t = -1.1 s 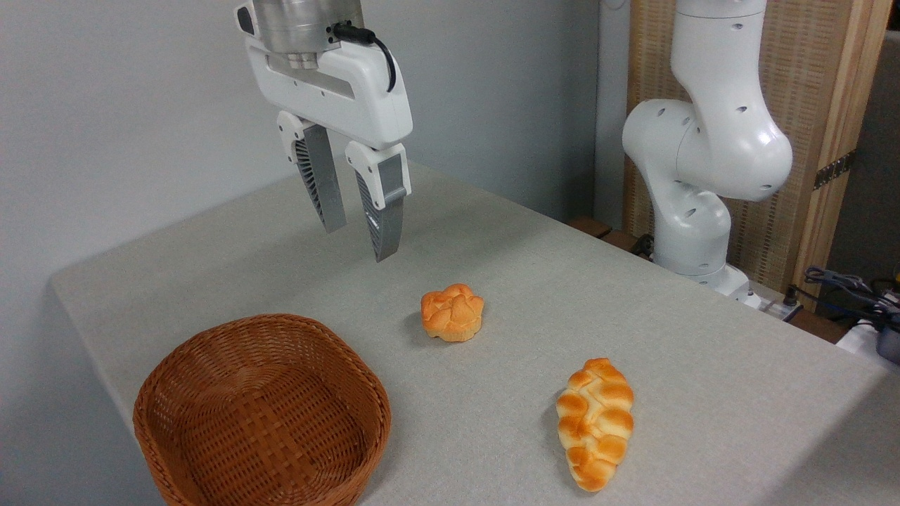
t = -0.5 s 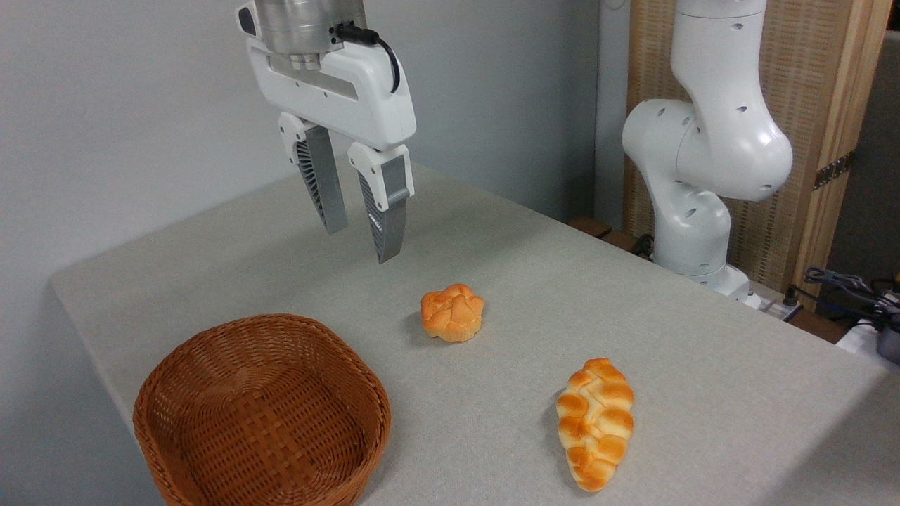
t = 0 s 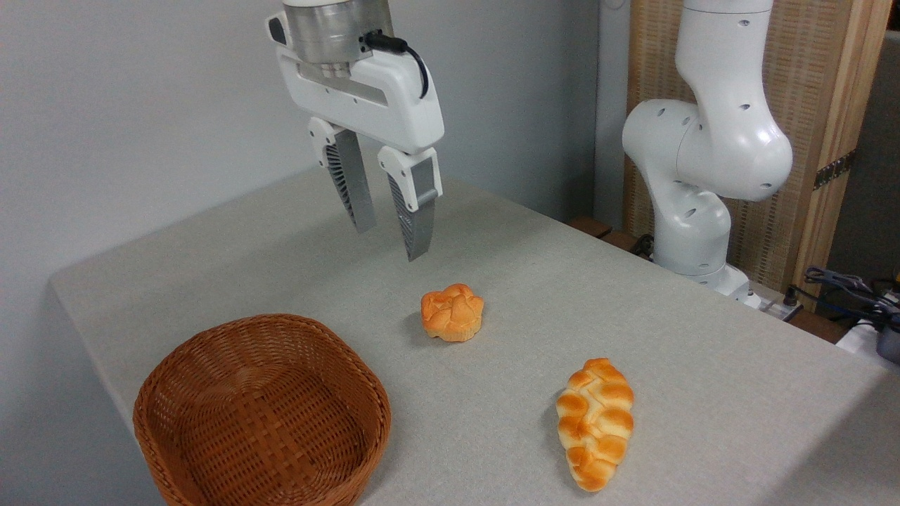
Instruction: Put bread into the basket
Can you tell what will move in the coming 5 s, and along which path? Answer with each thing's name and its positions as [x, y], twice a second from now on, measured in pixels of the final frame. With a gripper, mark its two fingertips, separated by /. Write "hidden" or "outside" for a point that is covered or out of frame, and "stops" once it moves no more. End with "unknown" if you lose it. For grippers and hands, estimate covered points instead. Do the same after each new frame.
round knotted bread roll: [451, 312] [451, 312] [451, 312] [451, 312] [451, 312] [452, 313] [453, 315] [444, 309] [379, 296] [265, 343] [251, 365]
white gripper with gray fingers: [366, 228]/[418, 256] [371, 236]/[411, 266] [419, 266]/[442, 301] [440, 284]/[455, 320] [443, 293]/[457, 328] [446, 298]/[458, 331] [448, 301]/[457, 327] [440, 300]/[447, 315] [372, 283]/[386, 299] [258, 326]/[274, 346] [238, 334]/[258, 360]

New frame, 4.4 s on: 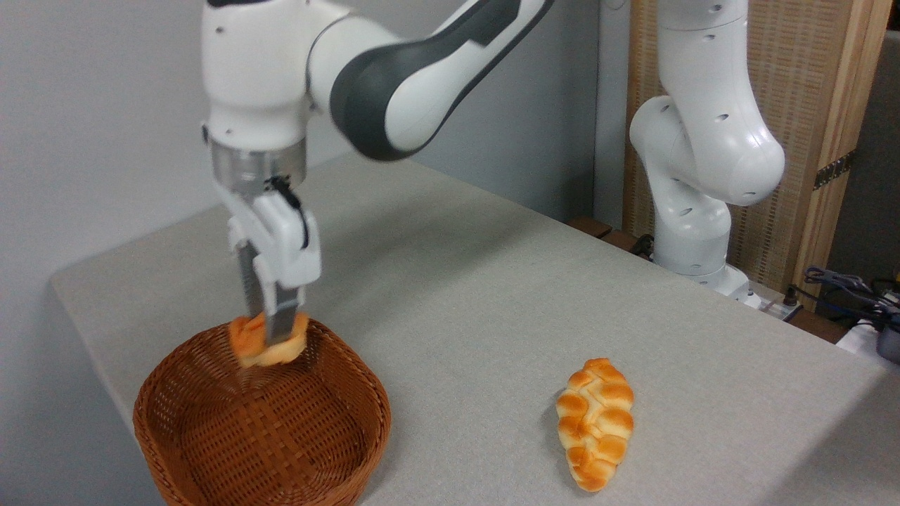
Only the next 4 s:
round knotted bread roll: [267, 339] [254, 361] [240, 383] [232, 396] stops
white gripper with gray fingers: [262, 325]/[277, 343] [242, 333]/[261, 358] [223, 341]/[245, 372] [228, 331]/[257, 364] [271, 293]/[312, 323] [313, 255]/[367, 281] [330, 246]/[382, 271] stops

